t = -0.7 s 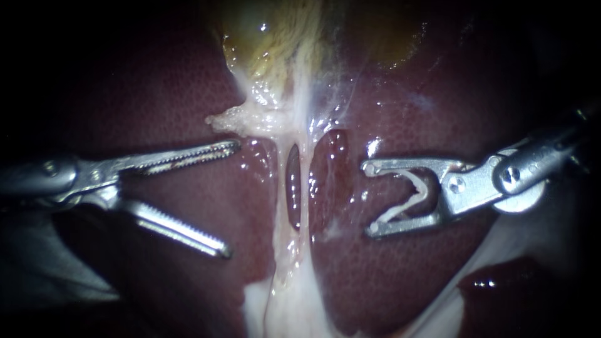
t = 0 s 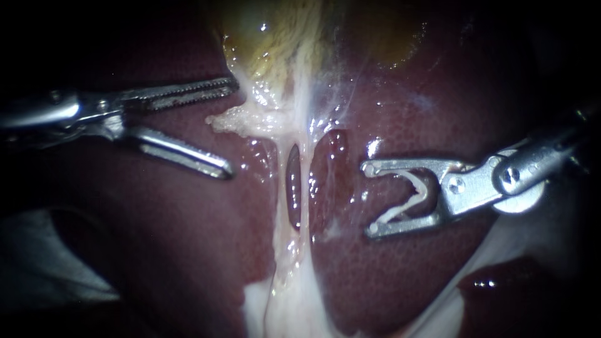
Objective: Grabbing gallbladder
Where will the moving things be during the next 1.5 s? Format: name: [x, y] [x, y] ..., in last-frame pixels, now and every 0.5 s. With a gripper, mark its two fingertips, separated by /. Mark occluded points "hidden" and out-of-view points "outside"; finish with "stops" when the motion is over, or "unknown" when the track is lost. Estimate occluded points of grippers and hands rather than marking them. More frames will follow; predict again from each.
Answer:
left gripper: [237, 84]/[230, 174] [244, 114]/[246, 163] [244, 124]/[246, 132] [224, 103]/[225, 111]

